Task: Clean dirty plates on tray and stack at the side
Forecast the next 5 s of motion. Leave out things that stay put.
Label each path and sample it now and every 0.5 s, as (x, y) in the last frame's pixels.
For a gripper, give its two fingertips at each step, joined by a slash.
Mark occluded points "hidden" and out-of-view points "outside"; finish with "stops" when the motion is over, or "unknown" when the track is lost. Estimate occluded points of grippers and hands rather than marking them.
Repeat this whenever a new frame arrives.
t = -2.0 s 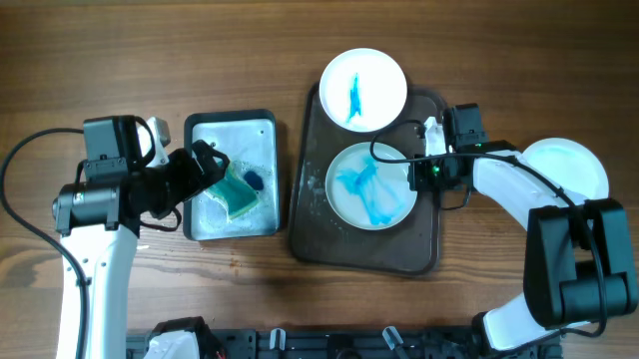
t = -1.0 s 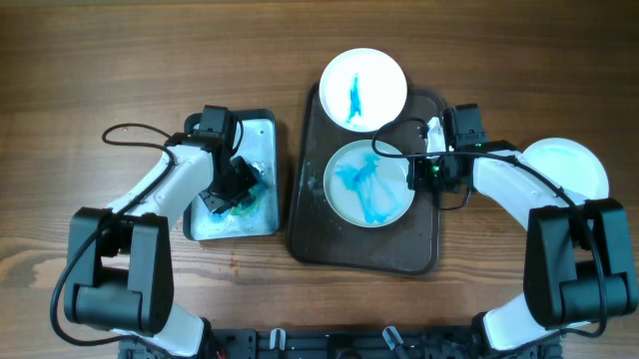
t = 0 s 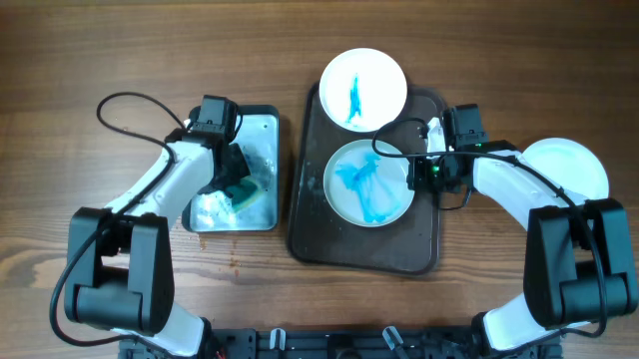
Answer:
green and yellow sponge: (240, 190) (241, 194) (240, 197) (234, 207) (272, 143) (347, 158) (346, 167) (345, 177) (355, 181) (373, 185) (380, 189)
robot's left gripper: (224, 178)/(229, 176) (223, 187)/(241, 179) (230, 188)/(233, 186) (227, 192)/(227, 192) (266, 137)/(266, 137) (348, 152)/(348, 152) (389, 175)/(389, 175) (364, 182)/(364, 182) (343, 172)/(343, 172) (392, 178)/(392, 178) (386, 198)/(386, 198)

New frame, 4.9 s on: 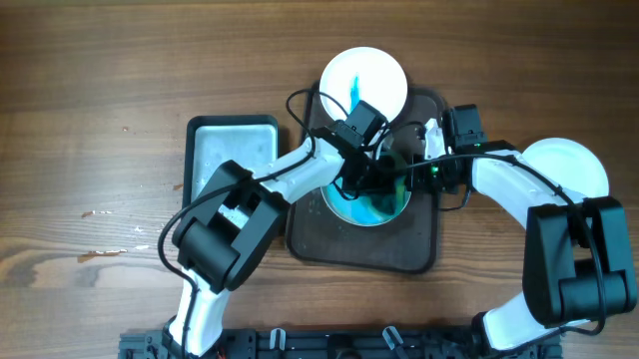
green and yellow sponge: (388, 187) (345, 194) (341, 171) (359, 161) (382, 160) (374, 162) (344, 162) (338, 187) (243, 172) (224, 202) (220, 194)
white plate with wide blue smear: (366, 182) (361, 183) (363, 172) (368, 167) (368, 168) (368, 170) (366, 172) (366, 172) (366, 172) (367, 178) (343, 160)
robot's left gripper: (394, 193)/(394, 193) (337, 187)/(337, 187) (337, 161)/(337, 161) (364, 155)/(365, 155) (386, 152)/(386, 152) (396, 167)/(396, 167) (336, 156)/(336, 156) (337, 178)/(337, 178) (238, 159)/(238, 159) (208, 184)/(230, 175) (171, 178)/(214, 148)
robot's right gripper: (406, 182)/(407, 182) (403, 183)/(403, 183) (405, 180)/(405, 180) (409, 178)/(409, 178) (409, 178)/(409, 178) (409, 178)/(409, 178) (408, 178)/(408, 178) (408, 178)/(408, 178) (408, 177)/(408, 177) (415, 183)/(416, 183) (388, 148)/(388, 148)

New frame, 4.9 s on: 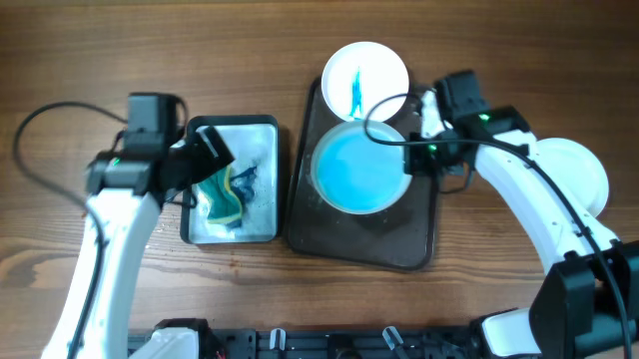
white plate with wide blue smear: (360, 167) (273, 134) (237, 130) (238, 127) (238, 121) (238, 114) (238, 112) (238, 112) (238, 112) (245, 118) (267, 116)
robot's left gripper: (180, 177)/(224, 149) (157, 187)/(200, 154) stops
robot's right gripper: (404, 162)/(405, 162) (313, 115)/(313, 115) (270, 111)/(271, 111) (271, 105)/(271, 104) (262, 88)/(262, 88) (261, 85)/(262, 84) (261, 84)/(261, 83) (261, 84)/(261, 84) (261, 84)/(262, 84) (268, 88)/(268, 88) (285, 104)/(286, 104)

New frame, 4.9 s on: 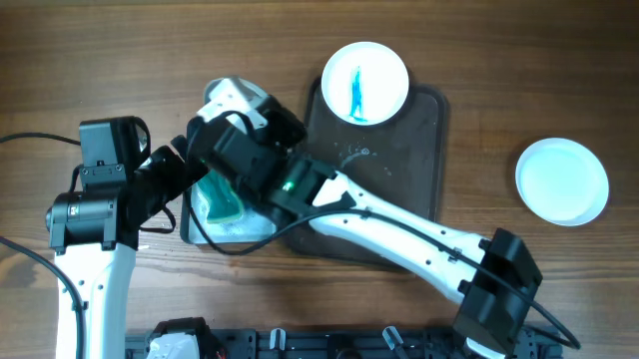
white plate with wide blue smear: (247, 126) (349, 76) (444, 80) (527, 130) (559, 166) (561, 180) (561, 182) (533, 179) (518, 178) (510, 177) (510, 177)
robot's right gripper: (275, 101)/(276, 100) (376, 72)/(376, 72) (489, 106)/(490, 106) (572, 168)/(572, 168) (585, 208)/(585, 208) (573, 207)/(582, 223) (551, 176)/(551, 177) (500, 180)/(500, 180) (459, 154)/(469, 158) (409, 80)/(435, 80) (404, 93)/(408, 93)

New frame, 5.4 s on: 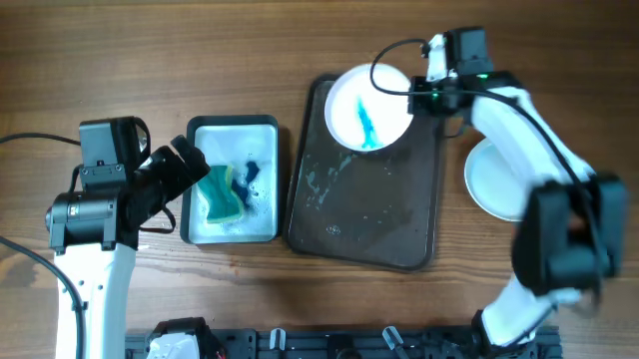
green and yellow sponge: (220, 194) (220, 194) (220, 194) (221, 194) (230, 202) (229, 202) (230, 202) (227, 210) (227, 219) (231, 189) (261, 152)
tub of soapy water: (231, 179) (231, 179) (231, 179) (231, 179) (231, 179) (234, 183) (234, 183) (234, 189) (234, 195) stops
white plate with thin blue streak: (369, 107) (366, 152) (367, 174) stops
robot's left gripper: (157, 188)/(200, 155) (157, 188)/(200, 155) (157, 184)/(200, 151) (203, 205)/(226, 188) (229, 210)/(229, 210) (211, 190)/(232, 177) (218, 183)/(218, 183) (210, 194)/(230, 184) (227, 207)/(227, 206) (223, 163)/(223, 163) (254, 145)/(254, 145)
robot's right gripper: (414, 98)/(414, 98) (421, 155)/(421, 155) (404, 195)/(420, 202) (411, 171)/(429, 172) (411, 176)/(427, 177) (411, 176)/(427, 177) (412, 178)/(427, 179) (412, 178)/(427, 179) (416, 177)/(433, 178) (420, 173)/(438, 175) (403, 180)/(419, 181)

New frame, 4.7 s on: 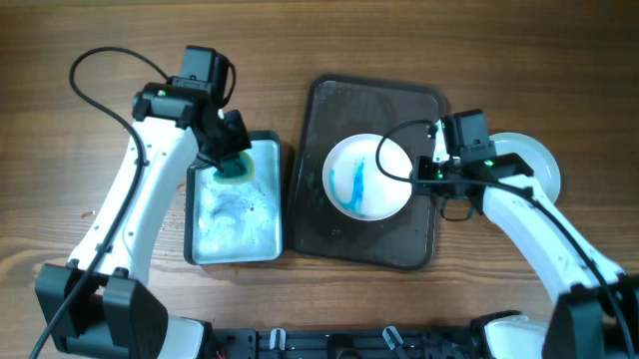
green and yellow sponge: (234, 167) (280, 143) (342, 159) (353, 181) (346, 184) (377, 188) (347, 195) (344, 162) (387, 181) (351, 184) (316, 179)
robot's left gripper: (232, 151)/(232, 151) (283, 135)/(283, 135) (359, 161)/(359, 161) (344, 177)/(344, 177) (346, 164)/(346, 164) (396, 188)/(396, 188) (341, 186)/(341, 186) (345, 157)/(345, 157) (399, 183)/(399, 183) (351, 193)/(351, 193) (313, 166)/(313, 166)
robot's right gripper: (411, 177)/(429, 179) (403, 182)/(405, 182) (403, 181)/(403, 181) (400, 183)/(400, 183) (403, 183)/(404, 183) (405, 184)/(405, 184) (400, 185)/(400, 185) (401, 184)/(401, 184) (404, 182)/(405, 183) (399, 184)/(399, 184) (399, 184)/(399, 184)

